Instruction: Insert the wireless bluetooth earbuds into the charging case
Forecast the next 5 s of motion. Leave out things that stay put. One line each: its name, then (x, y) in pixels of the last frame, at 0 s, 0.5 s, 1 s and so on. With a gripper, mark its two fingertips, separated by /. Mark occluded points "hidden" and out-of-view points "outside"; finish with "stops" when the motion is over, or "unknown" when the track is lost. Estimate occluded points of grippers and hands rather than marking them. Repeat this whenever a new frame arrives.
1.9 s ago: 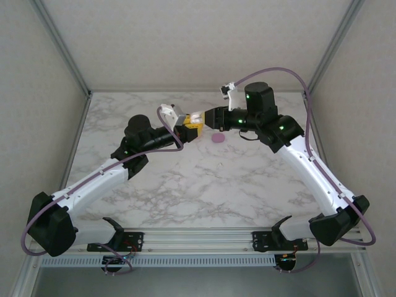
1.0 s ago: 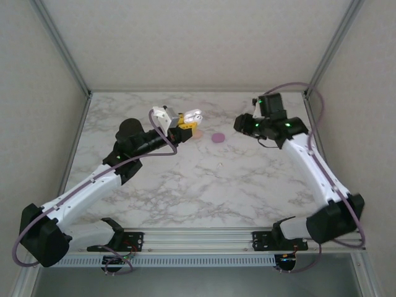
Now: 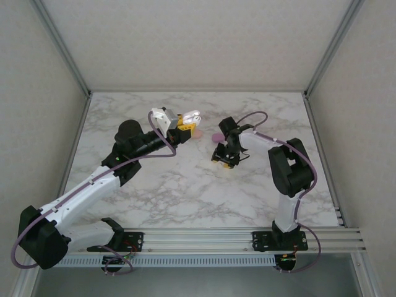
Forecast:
robot's left gripper: (191, 119)/(194, 123) (191, 119)/(194, 123) (191, 119)/(194, 123) (191, 119)/(194, 123) (191, 119)/(194, 123) (191, 119)/(194, 123) (191, 119)/(194, 123) (191, 120)/(194, 124) (192, 120)/(195, 124) (197, 121)/(200, 124) (201, 117)/(204, 120)
robot's right gripper: (214, 162)/(223, 165) (214, 161)/(223, 164) (215, 162)/(225, 164) (216, 162)/(223, 163) (210, 165)/(215, 164) (211, 163)/(220, 161) (214, 167)/(221, 165) (215, 168)/(220, 167) (216, 163)/(221, 162) (229, 120)/(234, 121) (210, 112)/(213, 114)

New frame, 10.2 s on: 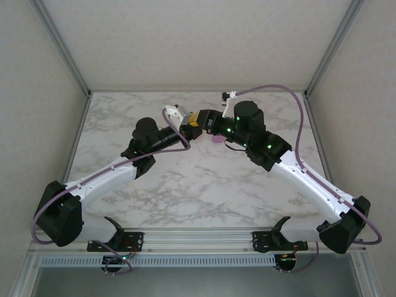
robot's left gripper: (202, 116)/(205, 120) (202, 117)/(205, 121) (202, 117)/(205, 121) (202, 119)/(205, 123) (203, 121)/(205, 125) stops

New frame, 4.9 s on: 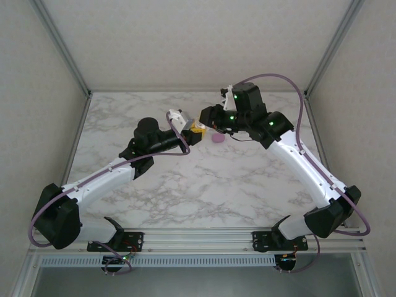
robot's right gripper: (199, 118)/(204, 120) (198, 117)/(204, 119) (200, 120)/(203, 121) (201, 122)/(204, 123) (201, 123)/(204, 125) (200, 122)/(202, 124) (200, 119)/(203, 121) (197, 118)/(201, 121) (204, 113)/(211, 117) (207, 101)/(217, 105) (206, 115)/(216, 117)

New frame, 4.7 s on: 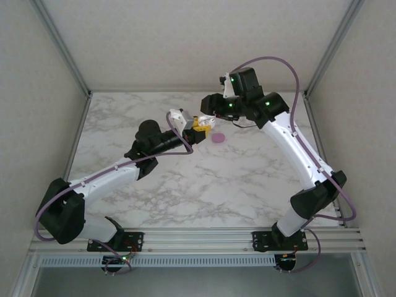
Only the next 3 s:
white charging case: (207, 121) (206, 124) (209, 136) (209, 155) (207, 159) stops
robot's left gripper: (207, 121)/(210, 125) (207, 121)/(209, 125) (208, 133)/(210, 136) (213, 156)/(215, 156) (199, 157)/(209, 156) (153, 132)/(174, 131) (112, 146)/(135, 142)
robot's right gripper: (201, 108)/(211, 110) (210, 117)/(222, 119) (232, 128)/(245, 134) (235, 142)/(246, 150) (239, 142)/(250, 150) (264, 141)/(282, 145) (251, 147)/(267, 145)

